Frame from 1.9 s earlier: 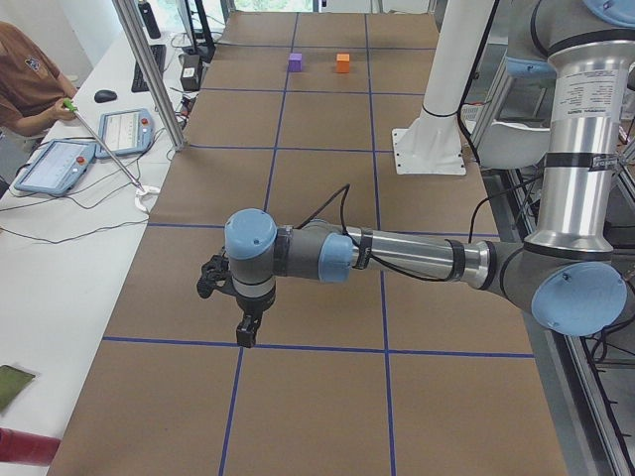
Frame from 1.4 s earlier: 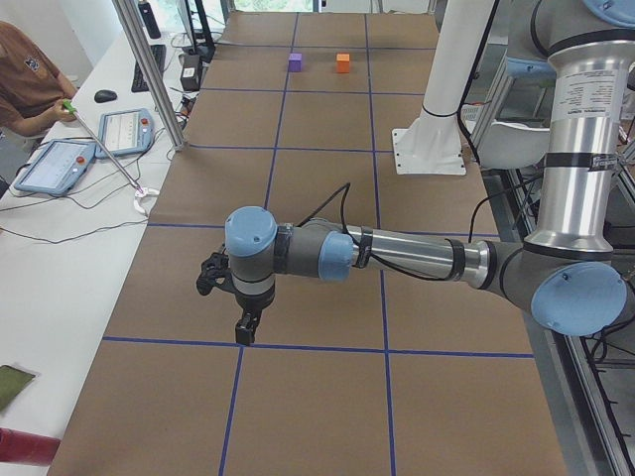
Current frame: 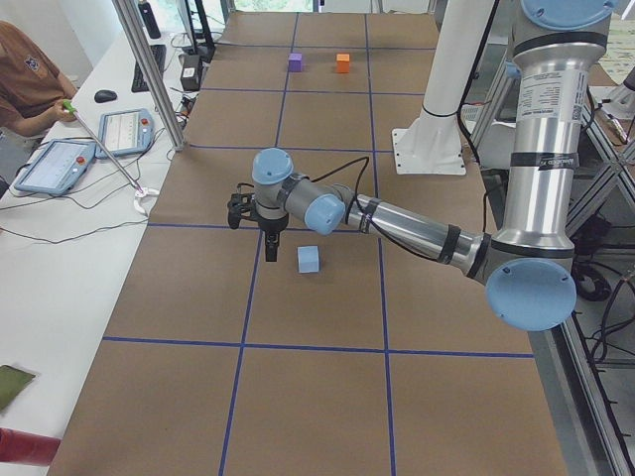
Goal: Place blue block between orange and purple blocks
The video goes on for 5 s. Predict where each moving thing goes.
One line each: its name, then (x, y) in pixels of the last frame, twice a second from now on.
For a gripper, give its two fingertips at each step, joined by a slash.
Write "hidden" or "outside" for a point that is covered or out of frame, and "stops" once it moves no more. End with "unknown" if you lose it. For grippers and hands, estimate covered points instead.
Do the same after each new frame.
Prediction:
light blue block: (309, 259) (309, 259) (309, 259) (309, 259) (309, 259) (305, 227) (299, 175) (296, 141) (298, 138) (302, 143) (305, 147)
robot's left gripper: (273, 260)/(275, 232) (292, 260)/(292, 236) (301, 264)/(302, 241) (308, 268)/(309, 246) (312, 273)/(312, 253) (314, 258)/(314, 245) (304, 194)/(304, 182) (300, 142)/(300, 133) (302, 147)/(303, 138) (307, 150)/(308, 140) (306, 141)/(309, 126)
robot's right gripper: (320, 7)/outside (320, 7)/outside (321, 7)/outside (321, 7)/outside (321, 6)/outside (320, 5)/outside (318, 3)/outside (317, 4)/outside (316, 4)/outside (313, 2)/outside outside

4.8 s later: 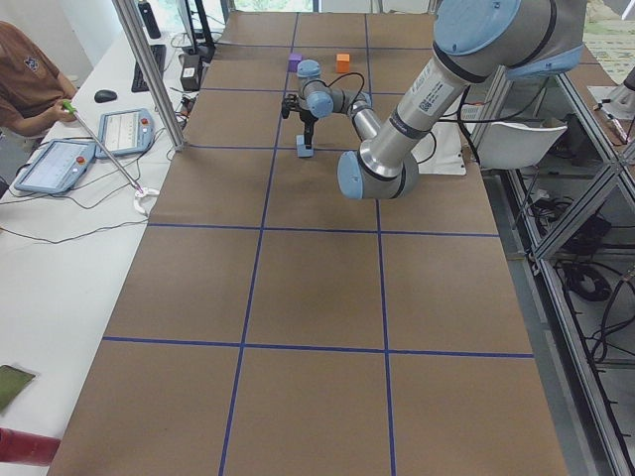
light blue block: (305, 147) (305, 147) (305, 147) (305, 147) (305, 147) hidden hidden hidden hidden hidden (299, 35)
robot's left gripper: (308, 147)/(311, 132) (299, 129)/(301, 113) (277, 134)/(279, 118) (254, 186)/(264, 167) (242, 230)/(257, 209) (241, 242)/(256, 219) (242, 244)/(257, 221) (241, 244)/(257, 221) (241, 242)/(256, 219) (241, 238)/(257, 215) (240, 236)/(256, 213)
robot's right gripper: (309, 1)/outside (296, 1)/outside (288, 38)/(289, 30) (298, 84)/(298, 74) (302, 126)/(301, 113) (304, 147)/(302, 132) (305, 151)/(303, 136) (307, 155)/(305, 141) (302, 142)/(301, 132) (297, 76)/(297, 68) (302, 38)/(300, 32)

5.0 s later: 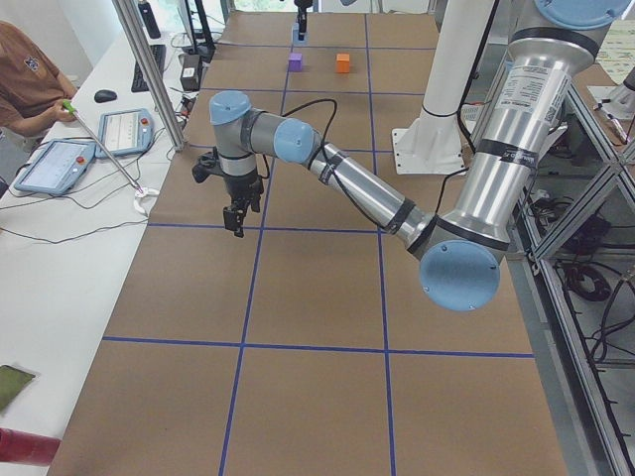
light blue block: (299, 35) (305, 38) (311, 42) (316, 54) (318, 60) stops
robot's left gripper: (240, 236)/(256, 213) (240, 237)/(255, 214) (240, 238)/(255, 215) (239, 240)/(255, 217) (239, 241)/(254, 218) (238, 242)/(254, 219) (237, 244)/(253, 221) (237, 244)/(252, 220) (238, 246)/(254, 223) (233, 276)/(251, 250) (247, 326)/(265, 294)
robot's right gripper: (301, 39)/(300, 33) (306, 42)/(305, 37) (312, 50)/(311, 45) (318, 60)/(317, 55) (318, 66)/(318, 60) (319, 67)/(318, 61) (319, 67)/(317, 58) (315, 61)/(314, 52) (304, 26)/(304, 20) (312, 5)/outside (322, 5)/outside

